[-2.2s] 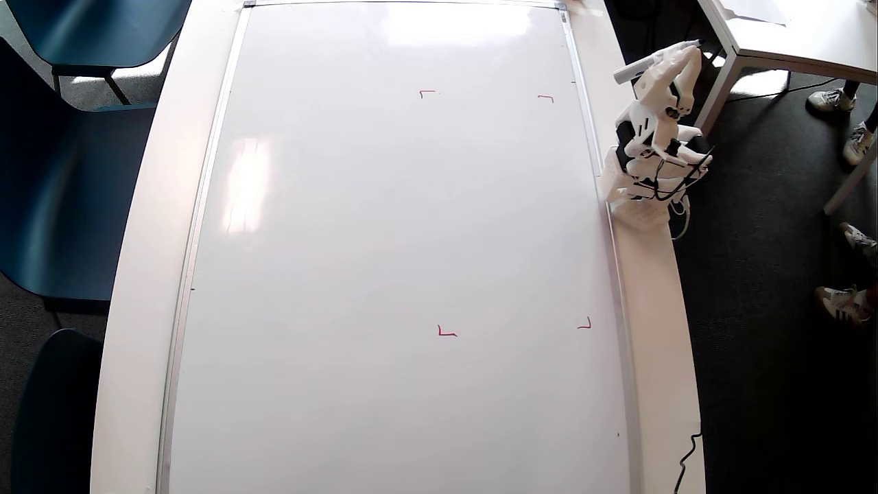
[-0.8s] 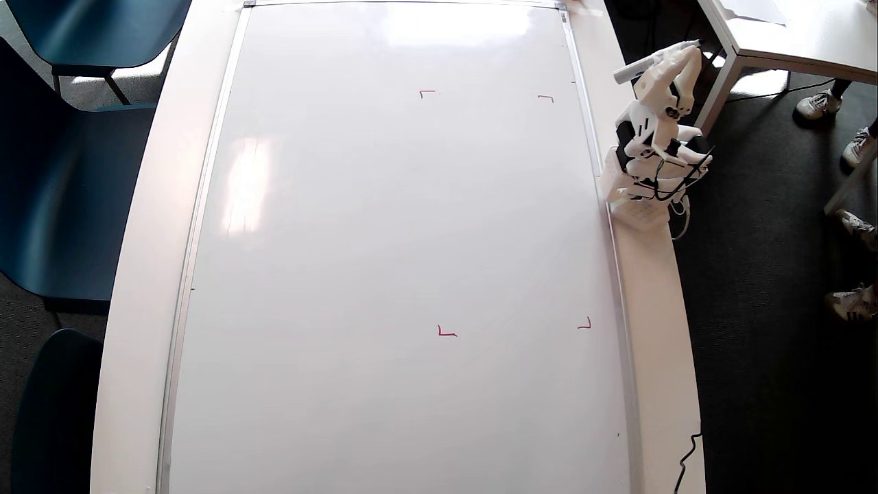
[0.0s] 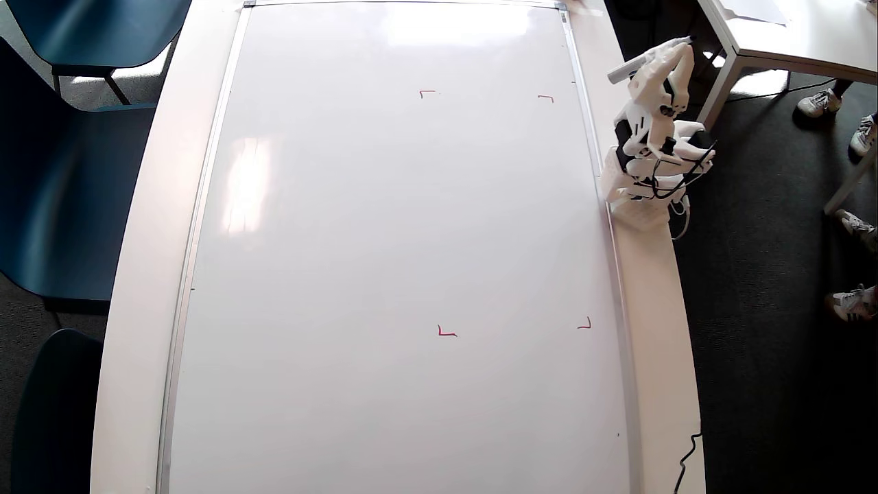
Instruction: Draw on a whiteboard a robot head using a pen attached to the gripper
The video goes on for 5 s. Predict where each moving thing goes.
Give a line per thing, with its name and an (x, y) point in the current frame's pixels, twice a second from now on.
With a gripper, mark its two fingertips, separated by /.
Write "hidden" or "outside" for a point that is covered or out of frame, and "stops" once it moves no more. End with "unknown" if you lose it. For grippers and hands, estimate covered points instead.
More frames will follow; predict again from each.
white marker pen: (649, 58) (562, 33) (516, 108) (558, 134) (528, 144) (490, 177) (477, 185) (477, 188) (486, 186) (510, 178) (532, 171)
gripper: (689, 46)/(689, 46) (579, 12)/(579, 12) (488, 131)/(488, 131) (536, 166)/(536, 166) (502, 176)/(502, 176) (469, 210)/(469, 210) (458, 220)/(458, 219) (459, 224)/(459, 224) (467, 223)/(467, 223) (491, 213)/(491, 213) (509, 205)/(509, 205)

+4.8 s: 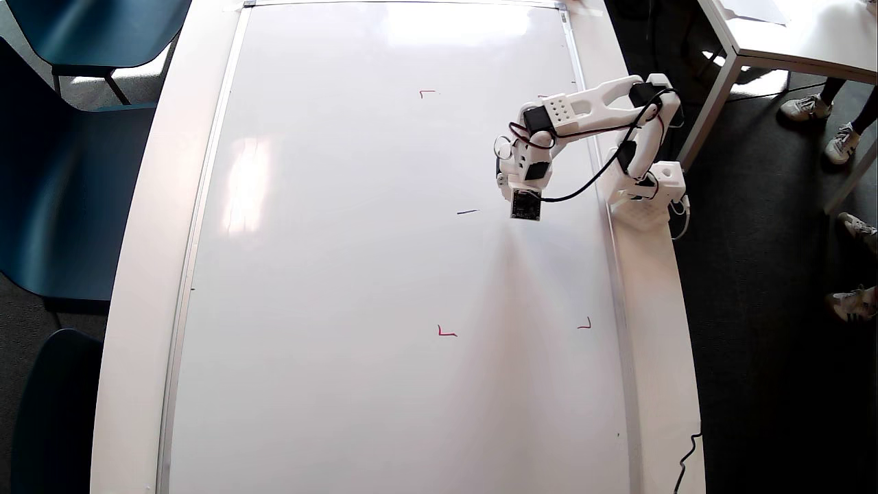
white marker pen: (528, 172) (538, 169) (548, 167) (551, 172) (542, 172) (530, 176) (516, 180) (504, 186) (496, 183) (489, 169) (485, 154)
gripper: (504, 207)/(504, 207) (512, 205)/(512, 205) (523, 200)/(523, 200) (531, 206)/(531, 206) (519, 206)/(519, 206) (506, 211)/(506, 211) (494, 217)/(494, 217) (483, 225)/(483, 225) (471, 228)/(471, 228) (461, 209)/(461, 209) (459, 184)/(459, 184)

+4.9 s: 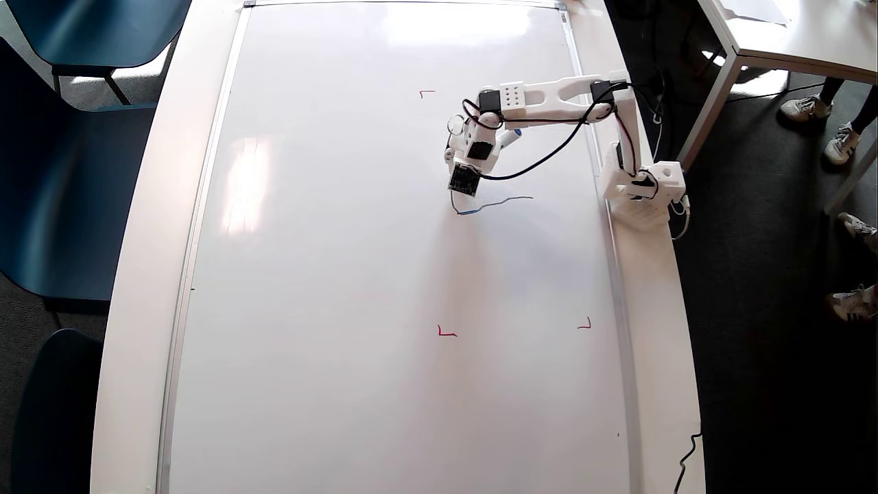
white marker pen: (484, 158) (486, 137) (487, 115) (494, 102) (507, 99) (524, 97) (540, 101) (548, 106) (549, 114) (547, 125) (546, 139)
gripper: (459, 189)/(459, 189) (461, 163)/(461, 162) (462, 140)/(462, 140) (471, 128)/(471, 128) (488, 130)/(488, 130) (503, 123)/(503, 123) (521, 129)/(521, 129) (526, 134)/(526, 134) (526, 142)/(526, 142) (525, 157)/(525, 156) (525, 171)/(525, 171)

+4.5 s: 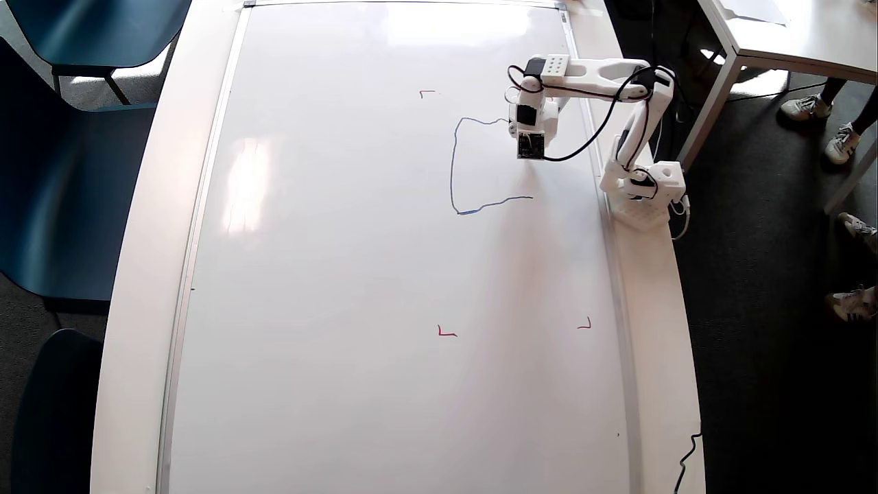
white marker pen: (547, 125) (546, 139) (544, 153) (544, 166) (541, 164) (528, 157) (511, 155) (495, 161) (490, 169) (494, 170) (501, 170)
gripper: (525, 157)/(525, 156) (525, 171)/(525, 171) (525, 187)/(525, 187) (528, 200)/(528, 200) (529, 205)/(529, 205) (505, 179)/(505, 179) (493, 185)/(493, 185) (479, 191)/(478, 191) (471, 199)/(471, 199) (479, 202)/(479, 202) (486, 202)/(486, 202)

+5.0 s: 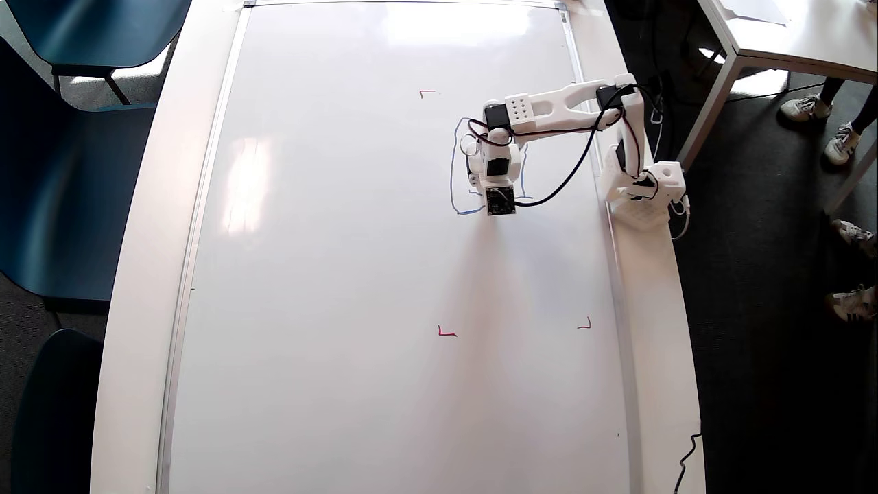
white marker pen: (501, 170) (497, 164) (494, 157) (492, 162) (491, 168) (497, 130) (497, 122) (494, 129) (491, 132) (491, 123) (497, 117)
gripper: (486, 202)/(486, 202) (486, 187)/(486, 187) (479, 185)/(479, 184) (473, 194)/(473, 194) (474, 201)/(474, 201) (469, 156)/(469, 156) (480, 142)/(480, 141) (477, 159)/(477, 159) (472, 164)/(472, 164) (472, 151)/(472, 151) (478, 145)/(478, 145)

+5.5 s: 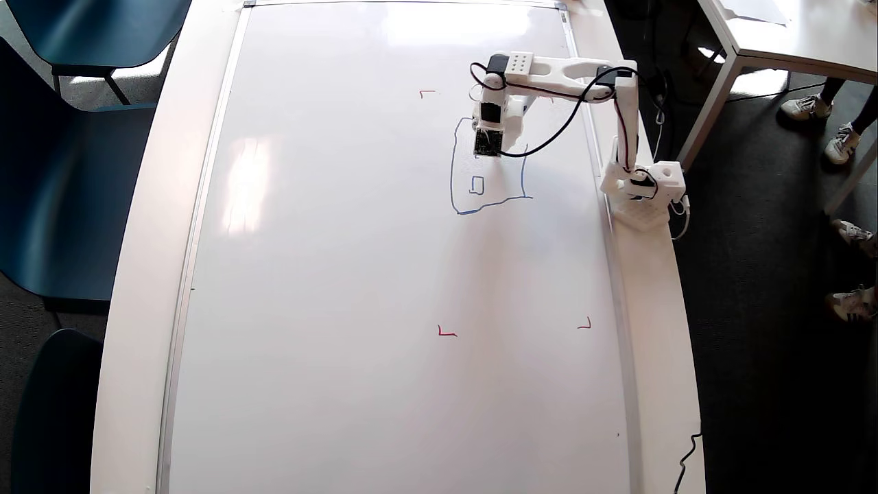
white marker pen: (509, 123) (505, 133) (498, 132) (503, 135) (526, 143) (517, 150) (510, 152) (510, 153) (514, 147) (518, 140) (528, 140)
gripper: (492, 154)/(492, 153) (487, 162)/(487, 162) (479, 162)/(479, 162) (482, 161)/(482, 161) (508, 171)/(508, 171) (500, 180)/(500, 180) (495, 181)/(495, 181) (495, 183)/(495, 183) (498, 179)/(498, 179) (499, 171)/(499, 171) (514, 173)/(514, 173)

